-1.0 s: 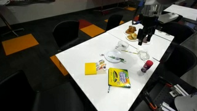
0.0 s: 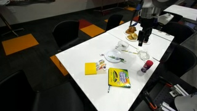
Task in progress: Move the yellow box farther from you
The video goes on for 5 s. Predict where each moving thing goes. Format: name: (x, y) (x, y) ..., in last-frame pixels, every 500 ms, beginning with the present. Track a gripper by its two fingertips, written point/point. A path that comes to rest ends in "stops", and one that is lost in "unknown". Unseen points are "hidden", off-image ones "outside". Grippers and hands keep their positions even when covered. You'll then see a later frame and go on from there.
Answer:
gripper: (145, 41)/(140, 45) (138, 39)/(137, 44) (135, 36)/(136, 43) (135, 36)/(135, 42) (128, 36)/(127, 43) (118, 43)/(119, 51) (107, 52)/(112, 61) (106, 55)/(111, 63) (105, 55)/(110, 63) (99, 57)/(103, 65) (92, 62)/(96, 70)

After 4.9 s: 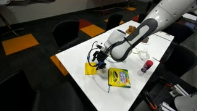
yellow box with clear section: (95, 68) (95, 68) (94, 68) (96, 64) (101, 60) (102, 59) (100, 56) (98, 53) (96, 51) (95, 50) (92, 51)
white plate: (113, 57) (113, 57) (113, 57) (113, 57) (116, 56) (117, 56) stops
gripper: (92, 61)/(96, 69) (92, 66)/(93, 69) (91, 68)/(91, 68) (93, 65)/(93, 65) (99, 59)/(99, 59) (99, 58)/(99, 58) (98, 54)/(98, 55) (95, 51)/(95, 51) (93, 49)/(93, 50) (92, 48)/(92, 48) (89, 49)/(89, 51)

